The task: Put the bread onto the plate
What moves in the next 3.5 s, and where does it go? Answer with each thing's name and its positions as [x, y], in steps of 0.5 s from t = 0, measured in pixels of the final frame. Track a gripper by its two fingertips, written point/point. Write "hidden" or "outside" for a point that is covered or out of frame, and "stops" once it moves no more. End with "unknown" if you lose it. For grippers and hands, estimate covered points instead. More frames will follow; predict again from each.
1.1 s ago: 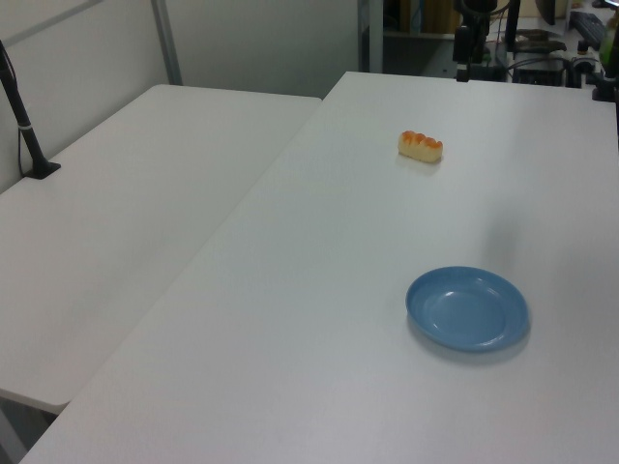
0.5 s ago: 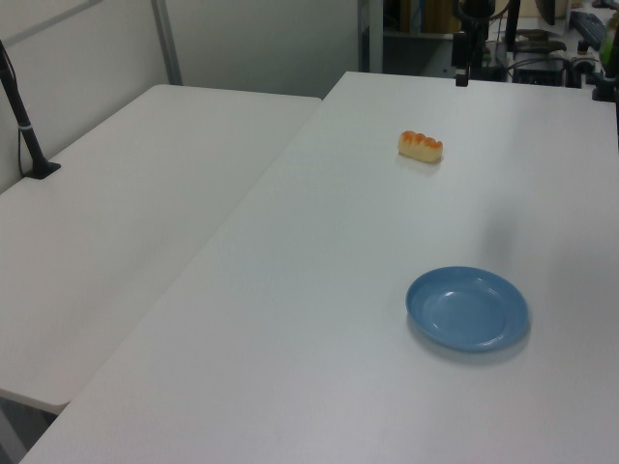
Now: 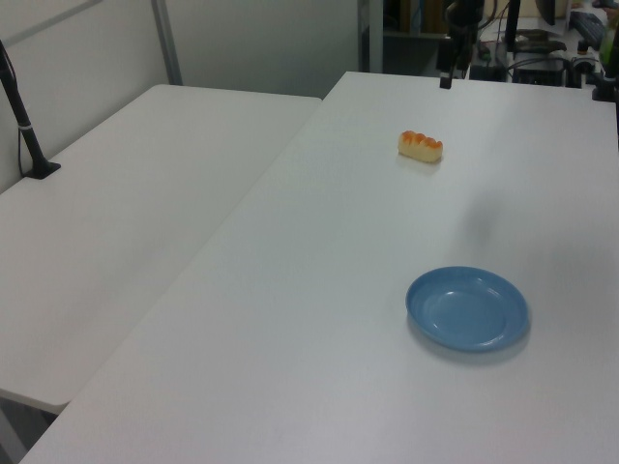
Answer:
bread with orange topping: [421, 147] [421, 147] [420, 147] [417, 148] [424, 163] [428, 226] [462, 272] [471, 308]
gripper: [462, 70]/[447, 88] [441, 101]/[424, 120] [434, 127]/[414, 145] [420, 139]/[406, 150] [415, 139]/[407, 148] [420, 221]/[417, 233] [454, 266]/[452, 282] [462, 241]/[459, 274]

